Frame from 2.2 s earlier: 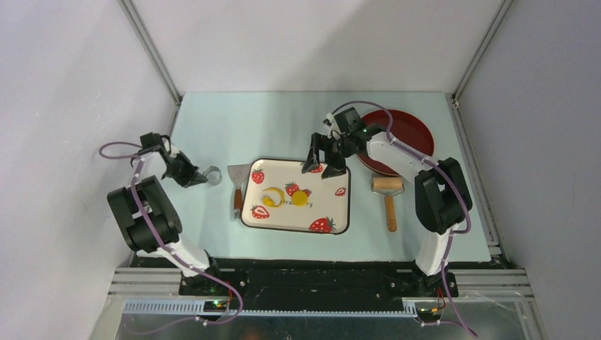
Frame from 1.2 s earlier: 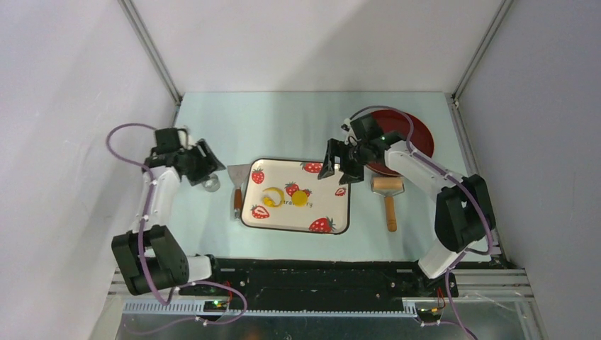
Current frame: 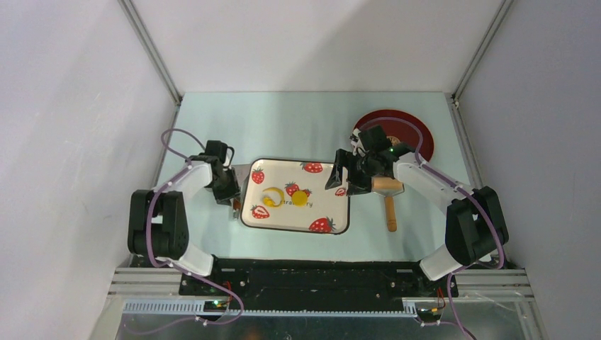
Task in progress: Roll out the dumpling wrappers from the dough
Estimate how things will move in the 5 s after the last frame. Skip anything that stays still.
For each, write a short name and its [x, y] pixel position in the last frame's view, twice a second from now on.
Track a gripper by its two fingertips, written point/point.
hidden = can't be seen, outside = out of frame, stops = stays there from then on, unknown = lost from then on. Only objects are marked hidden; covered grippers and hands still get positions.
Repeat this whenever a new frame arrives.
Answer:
metal scraper with wooden handle: [239, 186] [239, 186] [236, 175] [236, 158] [275, 186] [281, 215] [278, 228] [278, 230] [285, 229] stops
robot's left gripper: [231, 204]/[239, 201] [234, 201]/[241, 198] [235, 200]/[237, 200] [235, 176]/[237, 176] [265, 204]/[268, 205] [271, 233]/[274, 234] [265, 246]/[268, 247] [267, 246]/[270, 247] [272, 246]/[275, 247] stops
robot's right gripper: [327, 187]/[346, 193] [327, 189]/[346, 195] [327, 190]/[346, 196] [335, 188]/[353, 196] [352, 191]/[371, 200] [348, 205]/[362, 211] [339, 200]/[349, 205] [343, 204]/[344, 205] stops

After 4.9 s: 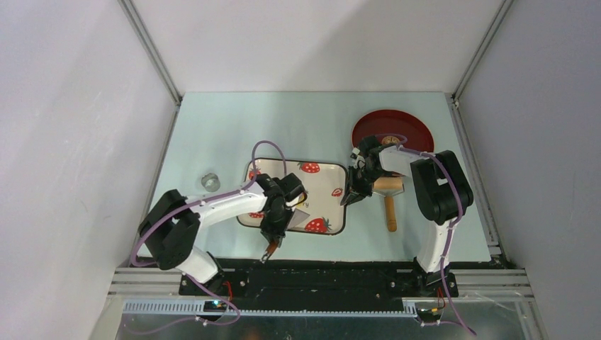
metal scraper with wooden handle: [287, 228] [285, 225] [286, 224] [286, 224] [285, 226] [285, 226] [287, 224] [288, 223] [289, 222] [291, 221] [293, 217]
robot's left gripper: [275, 243]/[278, 244] [273, 239]/[276, 240] [273, 239]/[276, 240] [274, 238]/[277, 239] [271, 241]/[274, 242] [271, 242]/[274, 243] [275, 239]/[278, 240] [276, 238]/[279, 239] [277, 237]/[280, 238] [278, 237]/[281, 238] [282, 230]/[285, 231]

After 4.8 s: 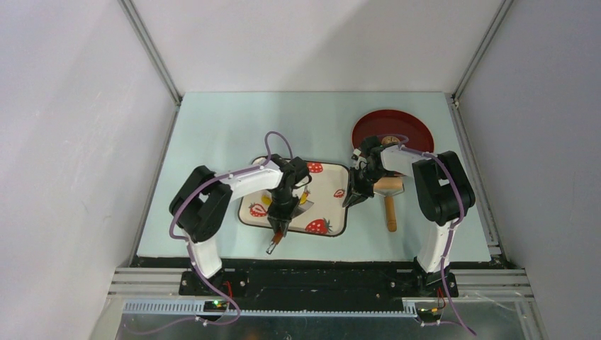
metal scraper with wooden handle: [292, 219] [296, 212] [305, 205] [308, 207] [307, 212] [306, 222] [306, 222] [306, 222] [306, 221] [306, 221] [306, 216]
yellow dough disc: [300, 197] [303, 194] [315, 189] [320, 195] [321, 199] stops
robot's left gripper: [280, 233]/[283, 234] [283, 228]/[286, 229] [291, 218]/[293, 219] [296, 214]/[298, 216] [295, 212]/[297, 214] [296, 215]/[296, 215] [282, 212]/[297, 224] [274, 226]/[291, 239] [281, 232]/[292, 241] [284, 237]/[287, 240] [285, 230]/[289, 234]
robot's right gripper: [346, 206]/[346, 206] [347, 206]/[347, 206] [344, 196]/[356, 200] [346, 187]/[364, 193] [347, 188]/[366, 194] [344, 190]/[363, 196] [337, 190]/[356, 196] stops

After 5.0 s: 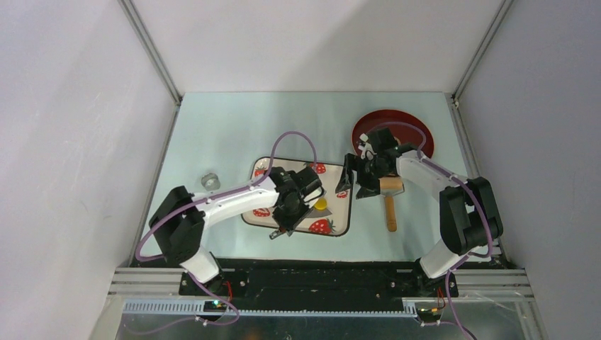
robot's left gripper: [285, 230]/[290, 234] [286, 233]/[291, 237] [288, 235]/[293, 239] [289, 225]/[294, 229] [291, 221]/[296, 224] [288, 220]/[293, 223] [282, 225]/[287, 228] [287, 219]/[292, 222] [292, 218]/[297, 222] stops
robot's right gripper: [337, 191]/[355, 197] [335, 195]/[353, 194] [332, 200]/[344, 195] [327, 203]/[339, 197] [326, 207]/[338, 201] [325, 206]/[337, 200] [328, 202]/[341, 197] [334, 197]/[346, 193] [333, 199]/[346, 195] [327, 204]/[339, 199] [326, 202]/[339, 197]

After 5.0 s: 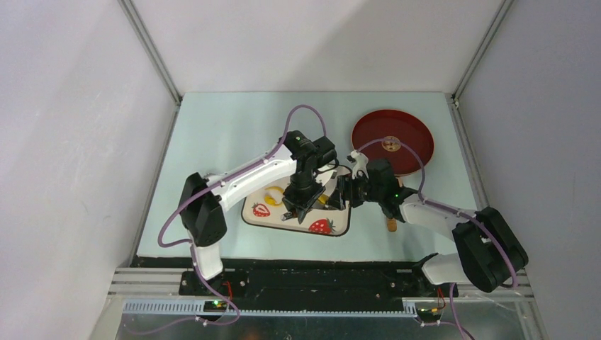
metal scraper with wooden handle: [312, 206] [308, 207] [294, 207] [265, 182] [246, 166] [235, 164] [234, 175] stops
robot's left gripper: [295, 218]/[300, 221] [292, 218]/[297, 221] [281, 224]/[286, 228] [266, 200]/[271, 202] [234, 165]/[239, 164] [233, 176]/[239, 175] [225, 189]/[239, 188] [270, 160]/[286, 160] [313, 193]/[323, 190] [319, 197]/[325, 194] [321, 199]/[325, 197]
robot's right gripper: [326, 202]/[339, 197] [325, 201]/[338, 196] [325, 203]/[339, 198] [327, 196]/[340, 192] [332, 195]/[346, 192] [336, 198]/[350, 195] [336, 198]/[351, 195] [334, 192]/[347, 191] [333, 199]/[344, 201] stops

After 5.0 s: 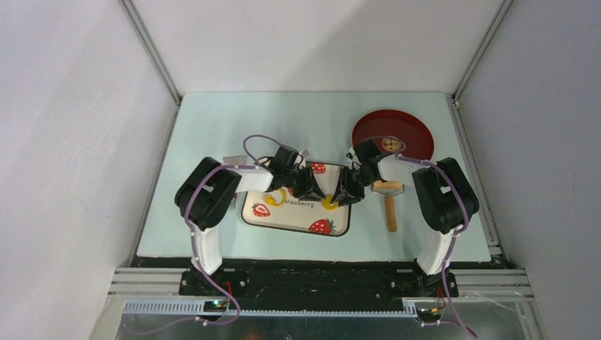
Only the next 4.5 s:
yellow dough disc: [330, 202] [330, 202] [330, 203] [332, 201] [335, 202] [335, 202] [337, 201] [336, 201] [340, 194] [349, 176]
robot's left gripper: [321, 199]/[325, 197] [323, 201]/[325, 200] [326, 200]/[329, 198] [326, 199]/[331, 197] [324, 202]/[329, 200] [330, 202]/[335, 199] [332, 199]/[335, 198] [332, 199]/[335, 198] [336, 191]/[338, 191] [352, 162]/[354, 161]
robot's right gripper: [332, 202]/[338, 205] [332, 201]/[337, 204] [331, 200]/[336, 202] [333, 196]/[339, 199] [335, 198]/[343, 201] [336, 198]/[343, 201] [338, 197]/[344, 200] [339, 199]/[342, 201] [339, 189]/[341, 191] [353, 171]/[355, 173]

